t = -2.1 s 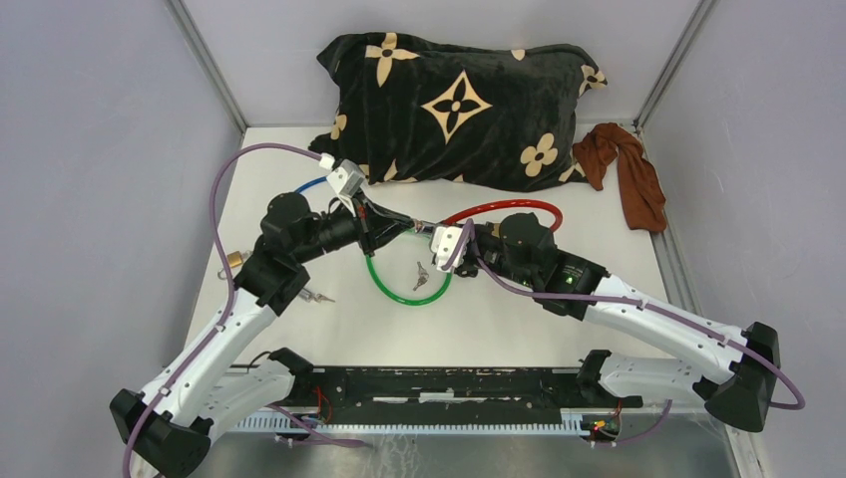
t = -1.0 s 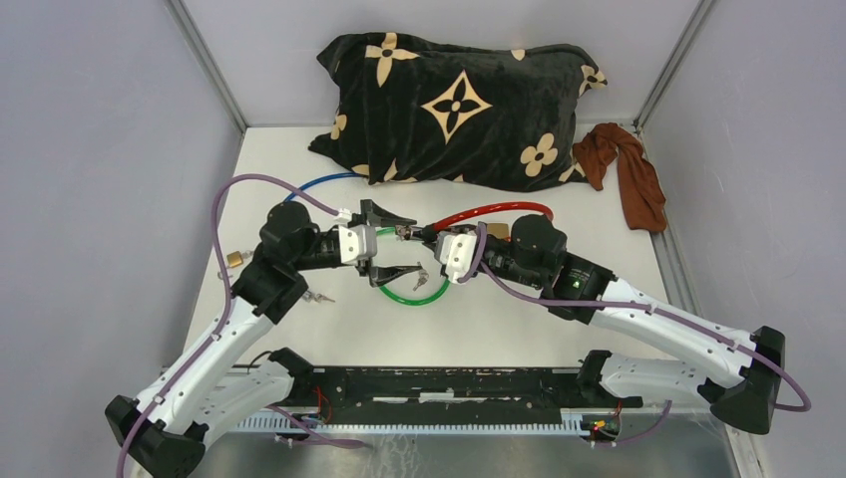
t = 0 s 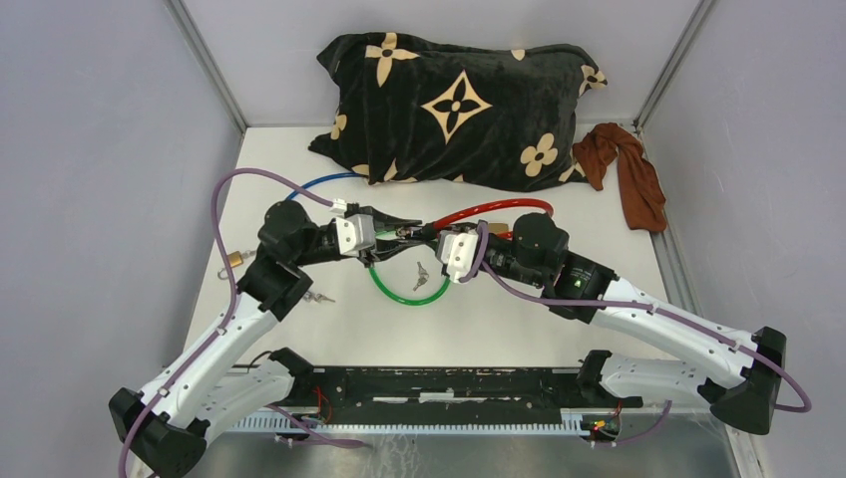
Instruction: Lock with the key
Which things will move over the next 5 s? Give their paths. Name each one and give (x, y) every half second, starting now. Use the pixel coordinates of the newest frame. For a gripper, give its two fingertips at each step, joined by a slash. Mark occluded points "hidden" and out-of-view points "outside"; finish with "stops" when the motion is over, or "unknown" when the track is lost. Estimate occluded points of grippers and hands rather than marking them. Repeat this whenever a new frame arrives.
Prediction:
red cable lock: (481, 221) (460, 226) (460, 247) (459, 249) (457, 252) (456, 254) stops
silver keys of red cable lock: (402, 234) (399, 238) (399, 248) (398, 250) (397, 252) (397, 254) (398, 254) stops
robot's left gripper: (422, 225)/(424, 236) (411, 229)/(414, 238) (407, 244)/(409, 253) (407, 250)/(408, 260) (407, 250)/(409, 260) (406, 250)/(408, 260) (408, 251)/(409, 261) (407, 251)/(409, 261) stops
robot's right gripper: (423, 237)/(424, 227) (439, 273)/(440, 247) (431, 257)/(432, 223) (442, 249)/(442, 245) (444, 250)/(444, 246) (438, 249)/(438, 246) (447, 247)/(447, 243) (448, 246)/(448, 242) (452, 251)/(452, 247) (450, 256)/(449, 252) (450, 259)/(450, 255)

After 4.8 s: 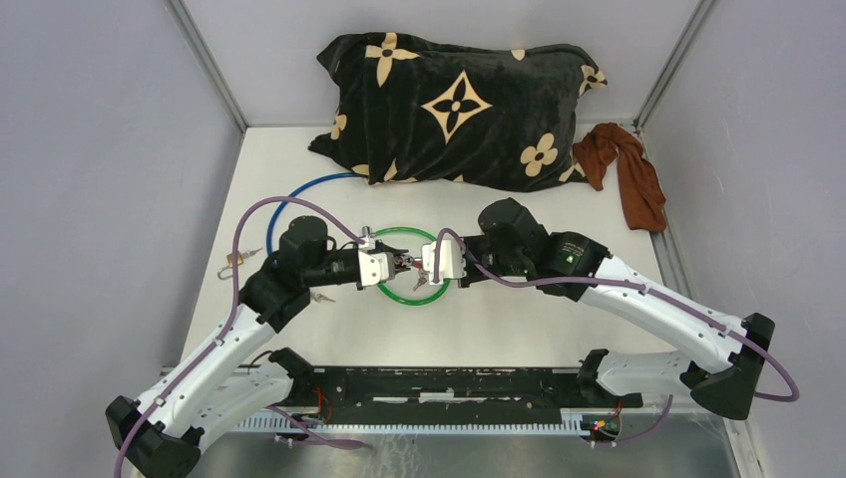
red cable lock: (457, 259) (457, 259) hidden hidden hidden (448, 243) (447, 238) (446, 233) (446, 230) (451, 234) (457, 232)
silver keys of red cable lock: (402, 259) (402, 259) hidden hidden hidden (387, 257) (383, 256) (379, 255) (377, 256) (383, 261) (389, 259)
robot's left gripper: (409, 256)/(410, 266) (412, 257)/(413, 267) (418, 258)/(420, 268) (407, 247)/(411, 255) (405, 248)/(409, 256) (405, 249)/(409, 257) (396, 245)/(401, 254) (395, 245)/(399, 254) (394, 245)/(398, 254) (394, 243)/(405, 271) (388, 239)/(405, 280)
robot's right gripper: (451, 258)/(451, 255) (449, 260)/(448, 256) (444, 255)/(443, 252) (426, 240)/(425, 229) (414, 256)/(411, 208) (424, 307)/(426, 260) (412, 289)/(426, 245) (392, 262)/(399, 237) (387, 258)/(389, 248) (397, 256)/(399, 246) (407, 253)/(409, 244)

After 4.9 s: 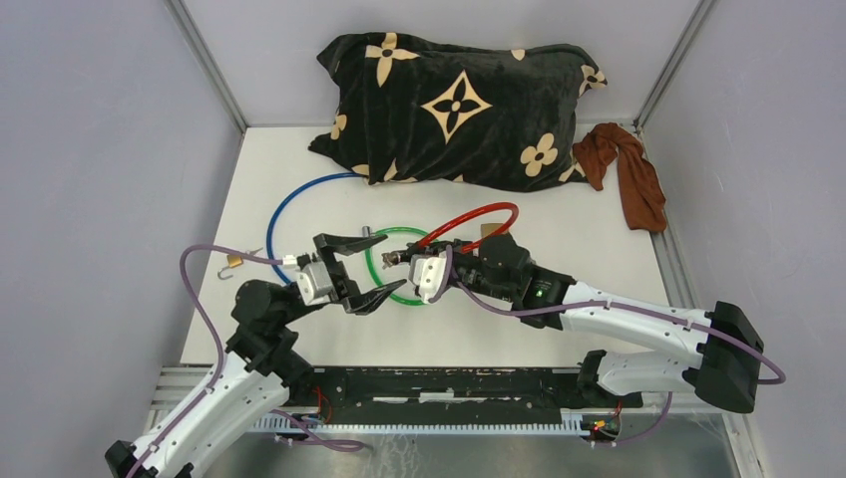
red cable lock: (456, 232) (460, 232) (463, 232) (463, 232) (465, 232) (475, 223) (480, 192) (472, 167) (463, 168) (470, 179) (477, 182)
silver keys of red cable lock: (389, 259) (392, 259) (395, 259) (395, 258) (397, 256) (404, 244) (410, 225) (414, 212) (414, 211) (412, 201) (411, 194)
robot's left gripper: (389, 236)/(406, 276) (383, 242)/(390, 272) (391, 251)/(393, 264) (392, 251)/(393, 262) (397, 257)/(397, 257) (404, 241)/(404, 241) (414, 230)/(414, 230) (412, 207)/(412, 207) (407, 205)/(407, 205) (408, 208)/(412, 206) (383, 217)/(397, 245)
robot's right gripper: (406, 254)/(407, 245) (415, 255)/(416, 245) (415, 254)/(416, 244) (415, 254)/(416, 245) (415, 254)/(416, 244) (426, 238)/(428, 229) (436, 222)/(439, 214) (438, 203)/(442, 196) (434, 201)/(438, 194) (436, 206)/(441, 199) (442, 197)/(448, 190)

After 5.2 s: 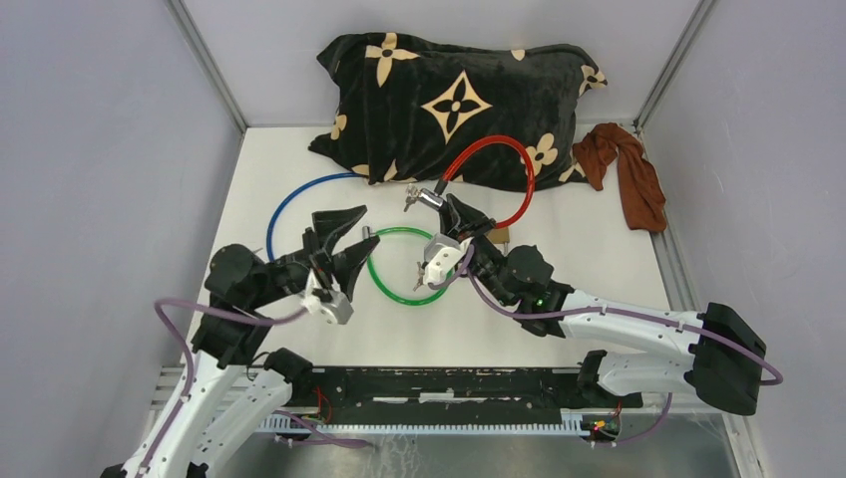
red cable lock: (477, 182) (473, 182) (470, 181) (468, 181) (467, 181) (439, 162) (442, 164) (453, 171) (475, 194) (481, 224) (479, 226)
silver keys of red cable lock: (410, 197) (405, 202) (402, 205) (402, 207) (401, 209) (402, 233) (402, 232) (404, 217) (408, 199) (419, 224) (418, 229)
robot's left gripper: (369, 208)/(380, 235) (400, 202)/(401, 205) (401, 195)/(400, 199) (405, 196)/(404, 199) (405, 199)/(405, 200) (408, 227)/(407, 230) (406, 223)/(405, 227) (407, 220)/(403, 241) (385, 205)/(396, 244) (388, 208)/(407, 221) (408, 216)/(416, 220)
robot's right gripper: (439, 202)/(445, 195) (436, 206)/(441, 199) (433, 207)/(437, 199) (431, 208)/(436, 200) (430, 209)/(434, 202) (429, 202)/(433, 196) (430, 203)/(434, 196) (432, 199)/(437, 193) (440, 206)/(445, 200) (447, 236)/(451, 230) (445, 239)/(449, 233)

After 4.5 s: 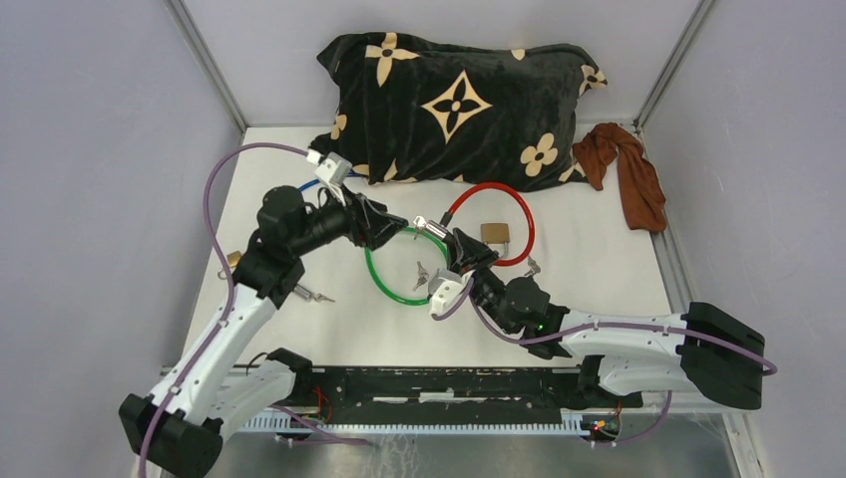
red cable lock: (481, 224) (479, 226) (477, 227) (471, 237) (459, 255) (450, 260) (440, 260) (438, 261) (438, 261) (440, 259) (443, 255)
silver keys of red cable lock: (419, 224) (418, 229) (418, 234) (416, 237) (410, 237) (404, 247) (397, 261) (393, 272) (391, 281) (395, 279) (403, 271)
robot's left gripper: (389, 208)/(407, 222) (408, 216)/(416, 220) (418, 224)/(421, 225) (420, 228)/(420, 228) (411, 230)/(411, 230) (407, 237)/(407, 237) (403, 249)/(403, 249) (391, 273)/(391, 273) (391, 276)/(391, 276) (394, 275)/(394, 275) (405, 269)/(407, 271)
robot's right gripper: (447, 235)/(451, 230) (445, 239)/(449, 233) (445, 240)/(449, 234) (445, 240)/(449, 234) (460, 250)/(463, 245) (463, 254)/(463, 254) (451, 277)/(452, 275) (434, 301)/(441, 266) (417, 314)/(421, 284) (411, 297)/(411, 295) (422, 290)/(422, 290)

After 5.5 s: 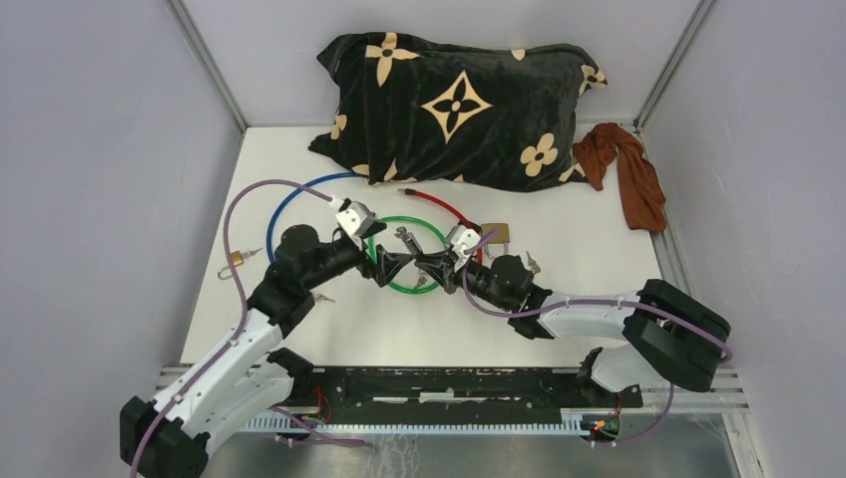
red cable lock: (443, 238) (448, 231) (445, 231) (443, 234) (444, 237) (444, 239) (444, 244) (450, 273) (457, 296) (453, 301) (441, 297)
silver keys of red cable lock: (400, 234) (404, 226) (403, 230) (397, 235) (396, 243) (397, 251) (400, 258) (406, 258) (414, 264) stops
large brass padlock: (496, 242) (500, 243) (500, 243) (500, 243) (500, 243) (500, 243) (500, 243) hidden (518, 247) stops
black-headed key: hidden hidden hidden hidden (473, 267) (473, 267) (474, 269) (481, 283) (484, 289) stops
robot's left gripper: (388, 226)/(412, 254) (402, 241)/(418, 254) (410, 233)/(419, 242) (407, 240)/(411, 244) (404, 250)/(409, 255) (403, 252)/(408, 257) (406, 260)/(410, 267) (408, 258)/(412, 265) (424, 273)/(424, 281) (424, 278)/(424, 287) (417, 255)/(419, 264)
robot's right gripper: (419, 257)/(419, 257) (419, 250)/(419, 250) (413, 257)/(413, 257) (419, 261)/(434, 238) (451, 186)/(468, 177) (465, 202)/(479, 193) (473, 197)/(473, 197) (477, 224)/(477, 224) (480, 266)/(480, 266) (476, 279)/(476, 279) (475, 287)/(483, 278)

